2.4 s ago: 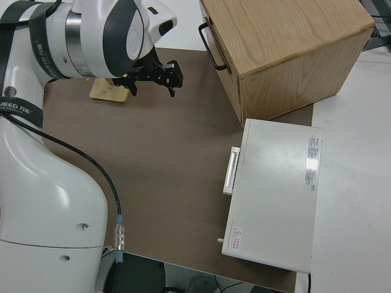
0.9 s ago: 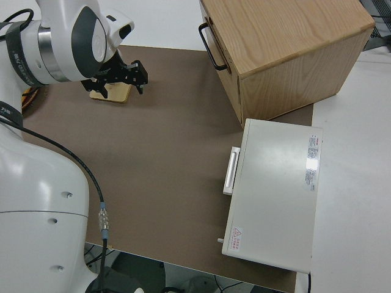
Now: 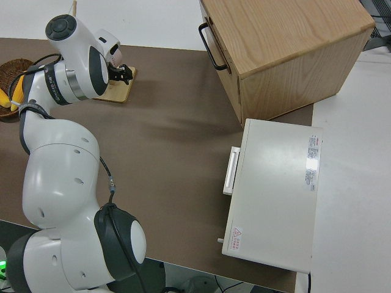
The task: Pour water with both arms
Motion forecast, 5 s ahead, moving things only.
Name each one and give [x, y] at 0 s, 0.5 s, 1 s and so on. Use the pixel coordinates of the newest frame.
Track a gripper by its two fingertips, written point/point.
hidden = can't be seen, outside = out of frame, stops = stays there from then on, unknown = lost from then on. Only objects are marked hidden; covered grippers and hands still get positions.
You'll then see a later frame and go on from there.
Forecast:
pink mug: [110, 57] [110, 57] [110, 57] [109, 56] [109, 57] [112, 57] [120, 59] [128, 60] [124, 69] [100, 90] [76, 110]
robot's right gripper: [127, 82]/[102, 86] [128, 65]/[105, 72] [122, 64]/[109, 68] [116, 61]/[115, 62] [116, 60]/[115, 61] [116, 62]/[115, 62] [131, 58]/[130, 58] [140, 56]/[139, 56] [146, 73]/[145, 74] [134, 105]/[132, 105] [92, 127]/[91, 127]

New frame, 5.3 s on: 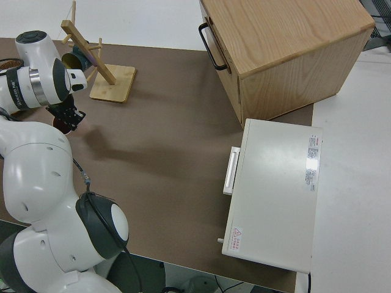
pink mug: [64, 121] [59, 123] [54, 124] [51, 125] stops
robot's left gripper: outside outside outside outside outside outside [8, 121]/outside [18, 135]/[5, 133] [22, 142]/[9, 140] [28, 144]/[15, 141] [28, 142]/[15, 140]
robot's right gripper: [74, 128]/[73, 128] [53, 131]/[52, 130] [47, 133]/[45, 131] [53, 132]/[37, 119] [55, 122]/[36, 108] [98, 100]/[73, 90] [150, 96]/[120, 90] [177, 100]/[145, 95] [177, 103]/[146, 99] [173, 91]/[140, 87] [172, 87]/[138, 83]

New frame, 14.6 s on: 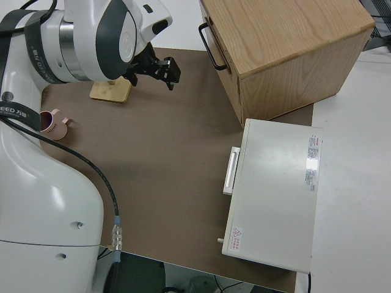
robot's left gripper: [26, 139]/[12, 138] [8, 120]/outside outside outside outside outside outside outside outside outside outside

